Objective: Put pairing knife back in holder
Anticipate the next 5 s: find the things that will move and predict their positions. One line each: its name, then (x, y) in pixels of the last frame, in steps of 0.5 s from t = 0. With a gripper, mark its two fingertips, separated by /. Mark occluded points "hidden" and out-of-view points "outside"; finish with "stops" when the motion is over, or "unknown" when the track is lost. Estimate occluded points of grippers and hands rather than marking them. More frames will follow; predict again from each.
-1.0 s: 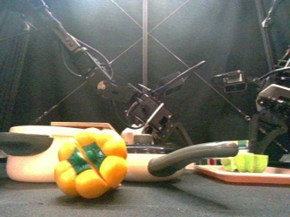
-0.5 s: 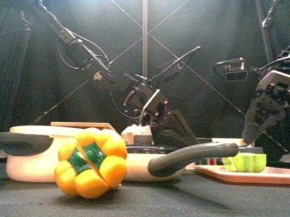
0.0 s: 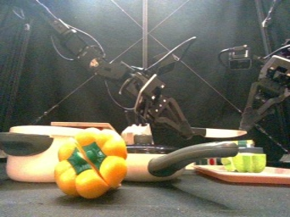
paring knife with white blade and black handle: (216, 133) (198, 111) (176, 94) (157, 94) (140, 102) (126, 107) (129, 110) (130, 113) (132, 117) (134, 119) (134, 119)
left gripper: (189, 136)/(192, 133) (170, 113)/(174, 109) (150, 92)/(154, 89) (135, 88)/(139, 85) (122, 94)/(127, 92) (113, 99)/(118, 97) (118, 101)/(123, 99) (120, 104)/(125, 102) (126, 112)/(130, 110) (126, 114)/(132, 112) (124, 113)/(134, 112)
right gripper: (243, 132)/(240, 130) (236, 115)/(232, 113) (241, 118)/(237, 116) (245, 125)/(241, 124) (245, 129)/(241, 127) (245, 132)/(240, 130) (245, 136)/(241, 134) (246, 138)/(242, 136) (247, 139)/(242, 137) (248, 140)/(244, 138) (249, 140)/(245, 139)

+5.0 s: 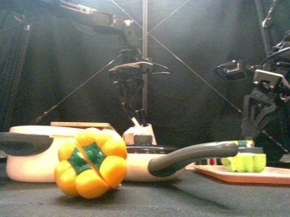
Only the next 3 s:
paring knife with white blade and black handle: (134, 119) (134, 119) (134, 119) (134, 119) (135, 120) (138, 124) (140, 127)
left gripper: (124, 113)/(134, 112) (118, 91)/(125, 91) (116, 93)/(121, 93) (117, 105)/(122, 104) (120, 111)/(125, 110) (124, 114)/(129, 113) (129, 118)/(134, 117)

